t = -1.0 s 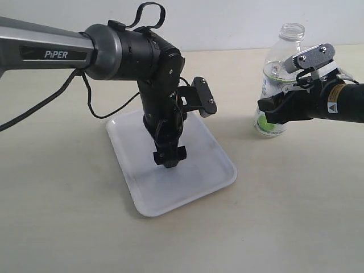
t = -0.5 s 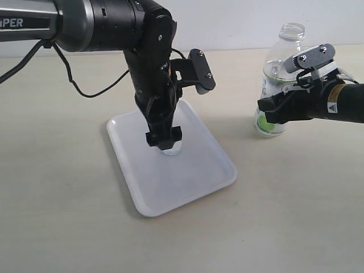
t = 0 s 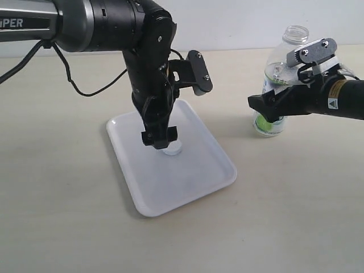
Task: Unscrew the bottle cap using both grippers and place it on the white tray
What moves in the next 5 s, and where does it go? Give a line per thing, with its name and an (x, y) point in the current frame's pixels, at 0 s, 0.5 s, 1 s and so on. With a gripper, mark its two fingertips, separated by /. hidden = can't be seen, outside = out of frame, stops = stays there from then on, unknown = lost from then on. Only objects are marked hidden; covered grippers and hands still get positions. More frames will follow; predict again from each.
robot's left gripper: (158, 103)/(167, 147) (156, 88)/(168, 133) (150, 75)/(170, 120) (149, 72)/(175, 121) (118, 115)/(110, 219) (117, 120)/(113, 204) (116, 154)/(115, 158) (53, 109)/(53, 109) outside outside outside
robot's right gripper: (249, 101)/(286, 84) (262, 94)/(303, 74) (265, 83)/(309, 65) (255, 39)/(297, 28) (247, 68)/(263, 58) (246, 55)/(267, 57) (258, 56)/(259, 56) (317, 84)/(317, 84) outside outside outside

